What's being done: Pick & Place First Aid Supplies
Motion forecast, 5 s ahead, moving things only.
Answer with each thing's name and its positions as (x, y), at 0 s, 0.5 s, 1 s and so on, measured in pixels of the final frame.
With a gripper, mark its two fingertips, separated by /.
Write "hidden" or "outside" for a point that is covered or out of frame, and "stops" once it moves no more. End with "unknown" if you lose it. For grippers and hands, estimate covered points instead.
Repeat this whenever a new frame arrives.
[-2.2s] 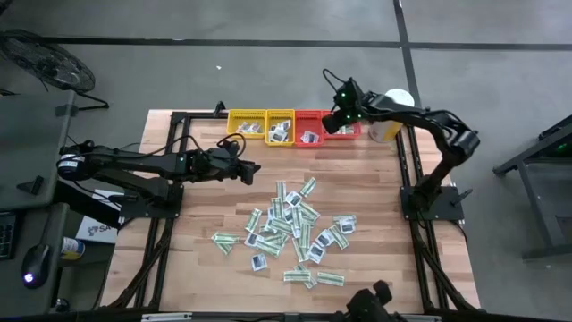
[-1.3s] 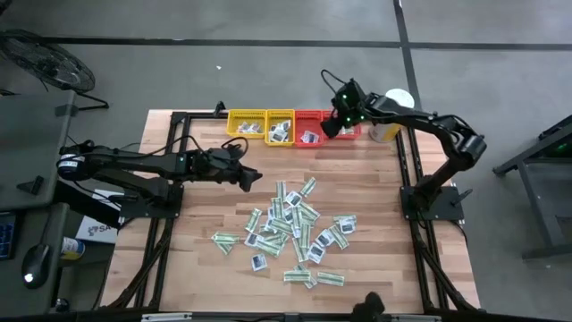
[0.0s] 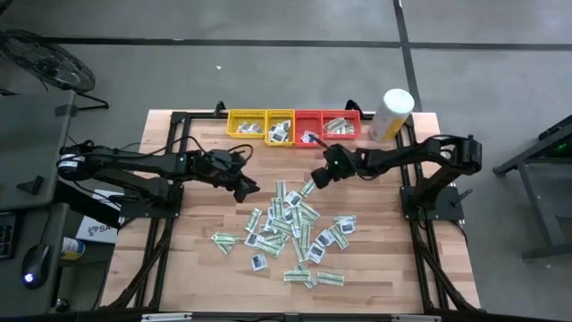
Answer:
robot's left gripper: (256, 184)/(260, 189) (255, 186)/(259, 191) (255, 186)/(259, 191) (255, 187)/(258, 193) (260, 187)/(263, 192) (280, 192)/(283, 196) (296, 193)/(296, 193) stops
robot's right gripper: (313, 177)/(319, 174) (312, 180)/(318, 177) (309, 187)/(315, 185) (311, 194)/(317, 192) (311, 199)/(317, 197) (312, 197)/(318, 196) (312, 197)/(318, 196) (312, 198)/(318, 197) (310, 199)/(316, 198) stops

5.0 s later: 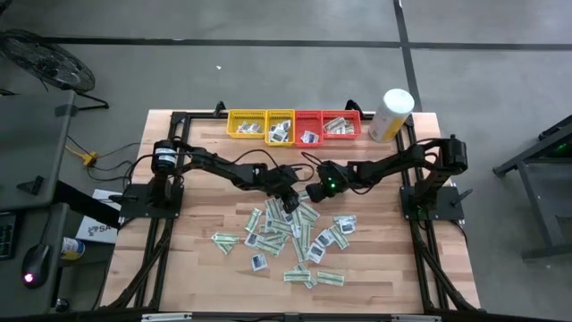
green and white bandage: (305, 194) (308, 191) (341, 157) (339, 140) (337, 129) stops
robot's left gripper: (295, 197)/(295, 197) (296, 193)/(297, 194) (296, 192)/(297, 193) (297, 192)/(298, 193) (297, 191)/(298, 192) (295, 192)/(296, 193) (283, 194)/(284, 194) (272, 184)/(281, 187) (275, 186)/(283, 189) (273, 191)/(276, 192) (276, 190)/(276, 190)
robot's right gripper: (312, 197)/(312, 197) (315, 192)/(315, 192) (334, 155)/(334, 155) (347, 129)/(347, 129) (340, 129)/(341, 129) (330, 131)/(336, 129) (322, 141)/(327, 138) (320, 145)/(325, 141) (321, 146)/(325, 142) (322, 147)/(326, 143) (320, 152)/(324, 148)

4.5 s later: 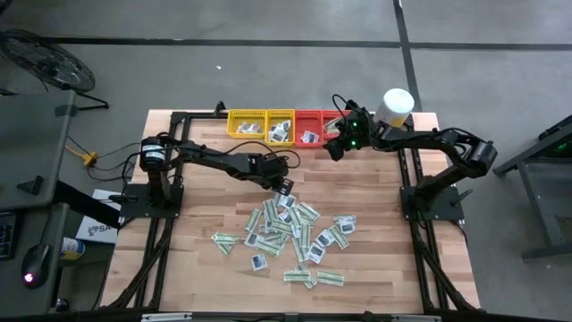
green and white bandage: (278, 195) (281, 193) (283, 192) (284, 191) (286, 191) (286, 191) (286, 191) (285, 190) (283, 189) (286, 187) (299, 177)
robot's left gripper: (273, 191)/(276, 192) (276, 190)/(276, 190) (282, 180)/(282, 180) (284, 179)/(284, 179) (285, 178)/(285, 178) (285, 179)/(285, 179) (286, 178)/(286, 178) (286, 178)/(286, 178) (286, 178)/(286, 178) (284, 170)/(287, 173) (275, 157)/(281, 161)
robot's right gripper: (322, 147)/(326, 143) (320, 152)/(324, 148) (314, 178)/(314, 173) (298, 188)/(299, 183) (292, 191)/(293, 183) (288, 189)/(290, 180) (286, 199)/(287, 190) (285, 198)/(285, 194) (284, 195)/(284, 194) (285, 194)/(285, 194) (301, 181)/(301, 181)

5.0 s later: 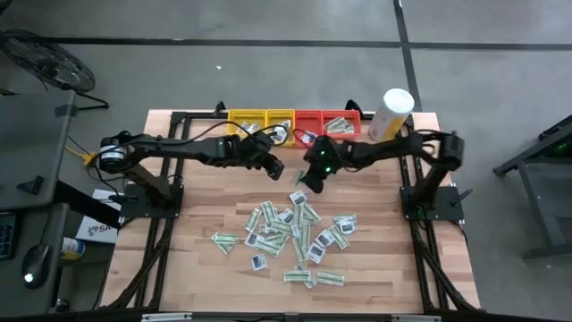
green and white bandage: (299, 177) hidden hidden hidden hidden (344, 127) stops
robot's left gripper: (275, 157)/(281, 161) (274, 157)/(280, 161) (273, 157)/(279, 161) (270, 158)/(276, 163) (267, 162)/(273, 166) (265, 166)/(271, 171) (269, 176)/(273, 181) (279, 190)/(283, 195) (284, 194)/(288, 199) stops
robot's right gripper: (301, 181)/(301, 181) (335, 135)/(335, 135) (341, 121)/(341, 121) (337, 120)/(340, 119) (332, 117)/(340, 116) (334, 107)/(342, 105) (322, 146)/(328, 142) (320, 168)/(324, 163) (317, 181)/(317, 181) (304, 198)/(304, 198) (305, 200)/(305, 200)

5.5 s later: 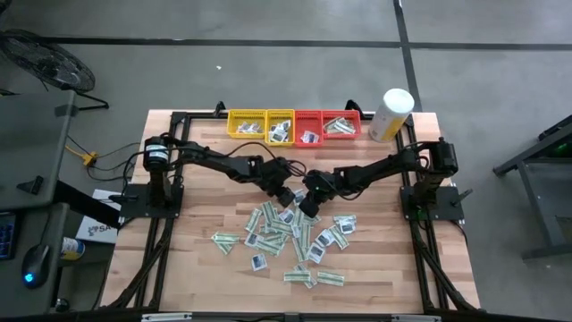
square wipe packet: (299, 197) (301, 196) (300, 195) (299, 194) (299, 194) (295, 181) (289, 160) (283, 140) (278, 129) stops
robot's left gripper: (288, 195)/(292, 199) (291, 194)/(295, 198) (292, 191)/(297, 194) (288, 196)/(293, 199) (286, 199)/(288, 201) (287, 200)/(287, 200) (286, 179)/(286, 179) (279, 137)/(279, 137) (271, 124)/(271, 124) (272, 124)/(274, 124) (267, 121)/(276, 122)
robot's right gripper: (304, 200)/(304, 200) (306, 201)/(306, 201) (302, 202)/(302, 202) (299, 205)/(299, 205) (299, 204)/(299, 204) (303, 198)/(303, 198) (321, 176)/(321, 176) (330, 171)/(330, 171) (333, 161)/(333, 161) (334, 158)/(334, 158) (342, 163)/(342, 163)

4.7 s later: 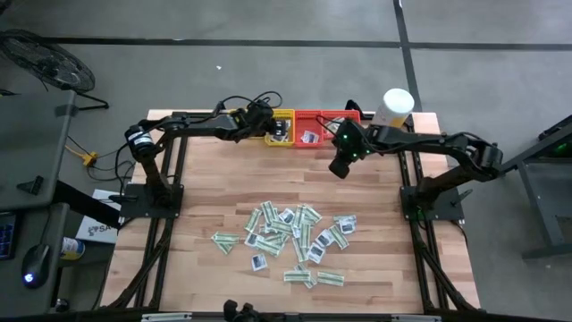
square wipe packet: (347, 226) (347, 226) (347, 226) (347, 226) (347, 226) (347, 226) (345, 226) (343, 225) (339, 222) (330, 214) (314, 184)
robot's left gripper: (270, 123)/(277, 124) (268, 120)/(276, 121) (271, 141)/(278, 146) (269, 163)/(275, 170) (267, 171)/(273, 180) (255, 185)/(259, 193) (250, 188)/(254, 195) (250, 188)/(255, 195) (250, 187)/(255, 194) (247, 177)/(250, 185) (240, 181)/(242, 189)
robot's right gripper: (335, 159)/(335, 159) (348, 165)/(348, 165) (358, 187)/(359, 187) (356, 210)/(363, 206) (351, 224)/(359, 222) (351, 231)/(358, 229) (347, 228)/(354, 227) (349, 226)/(352, 225) (350, 225)/(350, 225) (336, 218)/(336, 218) (318, 184)/(318, 184)

